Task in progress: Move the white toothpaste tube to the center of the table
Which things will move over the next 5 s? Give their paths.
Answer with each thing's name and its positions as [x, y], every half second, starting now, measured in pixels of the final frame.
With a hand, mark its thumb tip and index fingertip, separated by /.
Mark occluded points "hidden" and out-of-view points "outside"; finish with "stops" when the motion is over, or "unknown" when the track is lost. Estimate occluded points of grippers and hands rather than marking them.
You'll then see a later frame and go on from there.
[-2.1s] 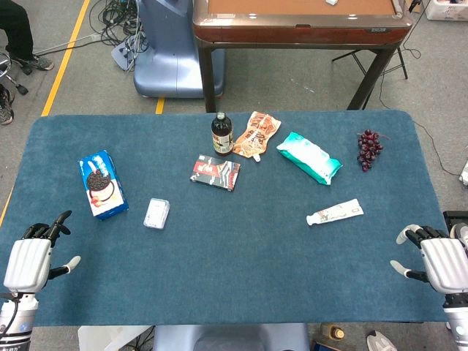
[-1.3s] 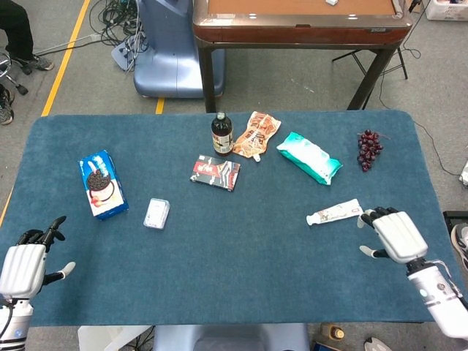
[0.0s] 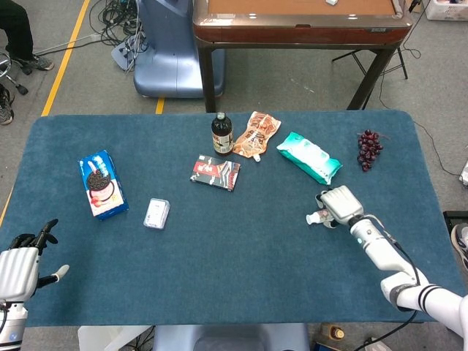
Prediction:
white toothpaste tube: [336, 212] [333, 211] [327, 212] [311, 213] [284, 212] [258, 214] [245, 216] [241, 216] stops
left hand: [68, 266]/[57, 220] [67, 266]/[57, 220] [69, 264]/[60, 217] [80, 257]/[80, 211] [113, 246]/[132, 205] [141, 250]/[175, 213] [162, 252]/[200, 220] [168, 256]/[206, 226] [171, 257]/[209, 226] stops
right hand: [325, 223]/[320, 205] [322, 221]/[318, 206] [316, 220]/[311, 206] [299, 220]/[293, 207] [273, 220]/[265, 208] [248, 222]/[237, 213] [233, 227]/[221, 217] [229, 226]/[218, 216] stops

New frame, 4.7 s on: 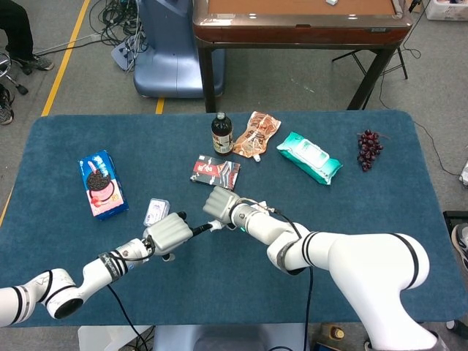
white toothpaste tube: [239, 216] [239, 216] [238, 216] [237, 217] [236, 217] [235, 216] [234, 217] [234, 217] [233, 218] [226, 222] [221, 224]
left hand: [174, 256]/[212, 225] [173, 257]/[212, 225] [172, 258]/[211, 226] [170, 260]/[209, 227] [171, 260]/[209, 228] [171, 261]/[209, 228] [171, 260]/[209, 228] [171, 260]/[209, 228] [172, 260]/[209, 228] [171, 261]/[203, 233] [169, 260]/[201, 231]

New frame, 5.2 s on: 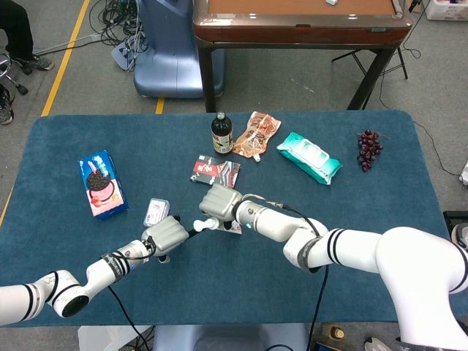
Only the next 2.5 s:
white toothpaste tube: [219, 224] [232, 213] [252, 224] [243, 223] [237, 222] [237, 222]
left hand: [169, 260]/[201, 230] [159, 255]/[193, 222] [150, 249]/[182, 213] [136, 236]/[159, 201] [125, 229]/[141, 190] [103, 219]/[107, 174]
right hand: [220, 227]/[210, 216] [235, 215]/[224, 203] [250, 224]/[240, 214] [241, 225]/[226, 211] [249, 217]/[221, 188] [293, 203]/[272, 160]

